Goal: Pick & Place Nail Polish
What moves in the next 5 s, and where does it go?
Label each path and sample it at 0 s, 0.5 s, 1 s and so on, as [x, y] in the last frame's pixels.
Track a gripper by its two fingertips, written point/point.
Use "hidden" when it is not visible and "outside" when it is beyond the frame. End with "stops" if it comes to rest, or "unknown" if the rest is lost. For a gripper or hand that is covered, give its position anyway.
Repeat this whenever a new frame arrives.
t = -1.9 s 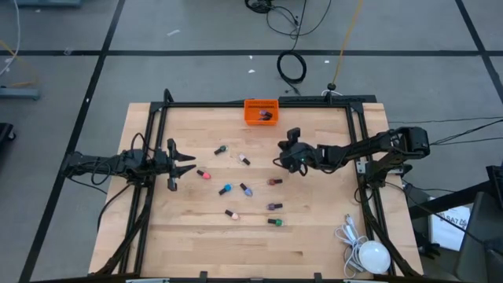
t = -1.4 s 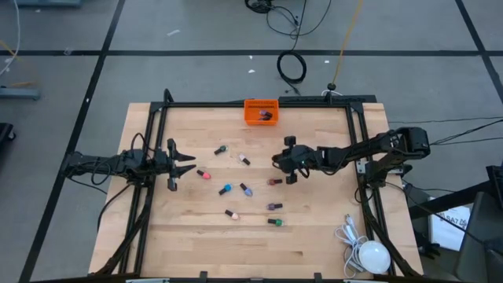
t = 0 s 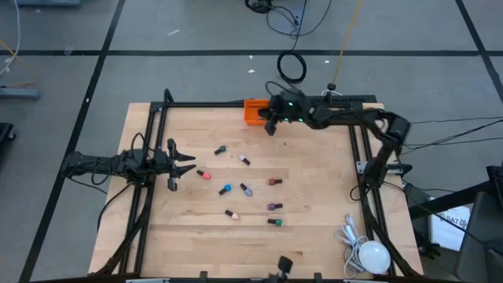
robot's right gripper: [259, 111]/[260, 109] [262, 109]/[263, 107] [262, 110]/[264, 107] [254, 126]/[255, 123] [269, 189]/[268, 185] [277, 187]/[276, 176] [278, 189]/[278, 179] [279, 186]/[278, 180] [279, 185]/[279, 180] [283, 184]/[283, 180] [274, 182]/[274, 179]

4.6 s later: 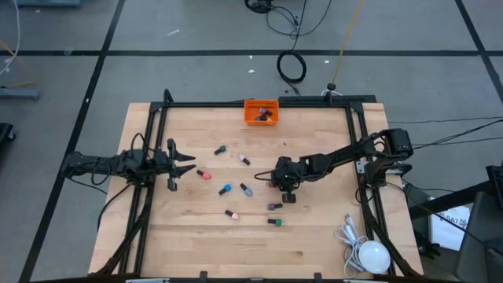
red nail polish bottle: [273, 184] [270, 179] [256, 186] [271, 196] [285, 199] stops
robot's right gripper: [283, 184]/[283, 181] [270, 180]/[270, 177] [257, 187]/[256, 185] [274, 196]/[271, 194] [289, 201]/[286, 199] stops

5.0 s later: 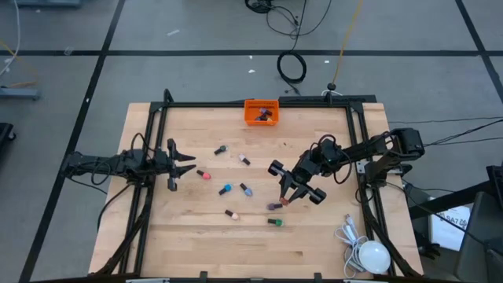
red nail polish bottle: [284, 201] [284, 201] [279, 201] [263, 187] [258, 158] [266, 130] [267, 114] stops
robot's right gripper: [286, 202]/[282, 199] [286, 202]/[282, 199] [284, 202]/[281, 200] [260, 189]/[258, 187] [258, 158]/[258, 156] [265, 130]/[267, 128] [267, 113]/[268, 111] [268, 111]/[270, 109] [261, 116]/[264, 111] [260, 175]/[259, 170] [277, 208]/[275, 197]

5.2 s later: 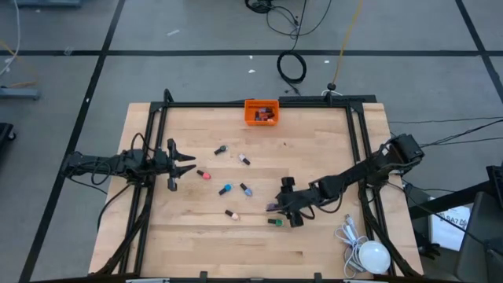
purple nail polish bottle: [274, 206] [274, 206] [274, 206] [273, 201] [271, 174] [273, 155] [269, 173] [264, 187] [261, 190] [263, 195] [264, 193]
robot's right gripper: [277, 212]/[275, 199] [277, 209]/[275, 199] [277, 211]/[275, 203] [276, 204]/[274, 199] [272, 175]/[272, 170] [275, 154]/[276, 150] [266, 173]/[265, 170] [259, 183]/[257, 181] [258, 188]/[256, 186] [261, 193]/[259, 191] [272, 205]/[269, 203]

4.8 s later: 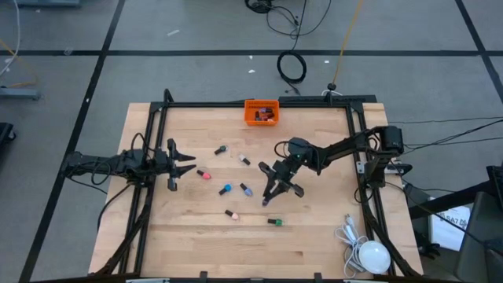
purple nail polish bottle: [266, 200] [260, 182] [254, 164] [262, 136] [272, 112] stops
green nail polish bottle: [275, 222] [275, 222] [275, 222] [275, 222] [275, 222] [275, 222] [275, 222] [278, 229] [279, 235] stops
robot's right gripper: [266, 198]/[264, 196] [273, 206]/[270, 205] [253, 173]/[252, 170] [270, 108]/[271, 107] [272, 109]/[275, 106] [268, 113]/[272, 109] [253, 166]/[251, 159] [274, 218]/[271, 203] [279, 229]/[278, 214] [281, 239]/[280, 225] [284, 239]/[282, 225]

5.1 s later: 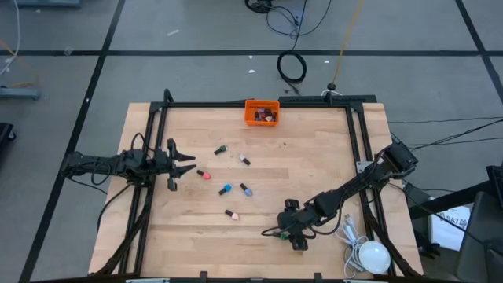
green nail polish bottle: [281, 236] [282, 238] [281, 233] hidden hidden hidden hidden hidden [293, 220] [303, 226] [303, 226]
robot's right gripper: [284, 239]/[283, 225] [283, 245]/[281, 231] [281, 233]/[278, 221] [282, 216]/[279, 205] [281, 213]/[279, 205] [278, 209]/[277, 203] [266, 188]/[265, 182] [272, 201]/[268, 196] [296, 224]/[290, 219] [306, 230]/[299, 224] [306, 230]/[299, 224]

